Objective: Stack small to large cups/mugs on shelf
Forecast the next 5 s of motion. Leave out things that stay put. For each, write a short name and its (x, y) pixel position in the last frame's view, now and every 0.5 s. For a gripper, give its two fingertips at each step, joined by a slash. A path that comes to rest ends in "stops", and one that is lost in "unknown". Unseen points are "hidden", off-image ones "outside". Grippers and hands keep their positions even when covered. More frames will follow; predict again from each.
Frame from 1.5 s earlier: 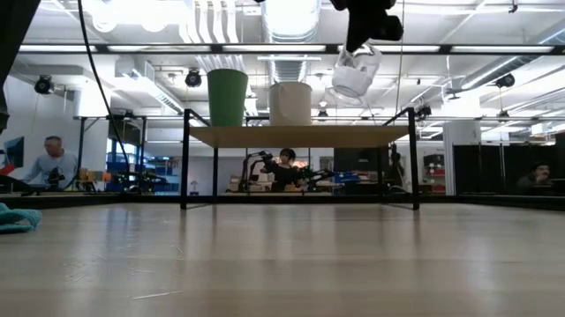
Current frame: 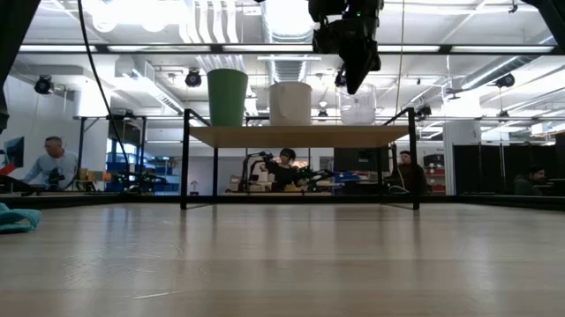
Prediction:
robot's right gripper: (350, 106)/(350, 106) (347, 107)/(347, 107) (343, 107)/(344, 109) (350, 95)/(351, 97) (345, 47)/(348, 50) (373, 6)/(375, 10) outside outside outside outside (439, 5)/(436, 13)

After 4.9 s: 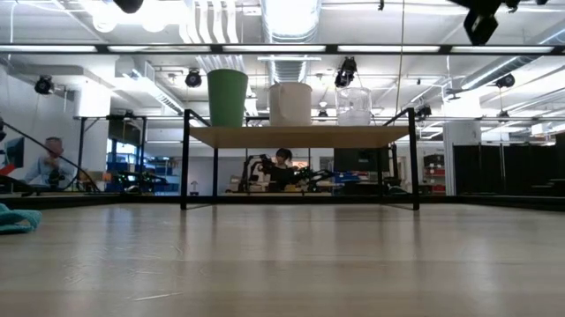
robot's left gripper: outside outside outside (137, 48)/(135, 45) (139, 61)/(137, 58) (139, 85)/(137, 82) (140, 94)/(139, 91) (141, 101)/(140, 98) stops
robot's right gripper: outside/(440, 7) (430, 28)/(428, 36) (425, 51)/(422, 58) (417, 69)/(415, 76) (419, 100)/(416, 108) (420, 118)/(418, 124) (421, 122)/(419, 128) (421, 120)/(420, 127) (430, 85)/(427, 93) (438, 69)/(434, 77) (438, 69)/(434, 76)

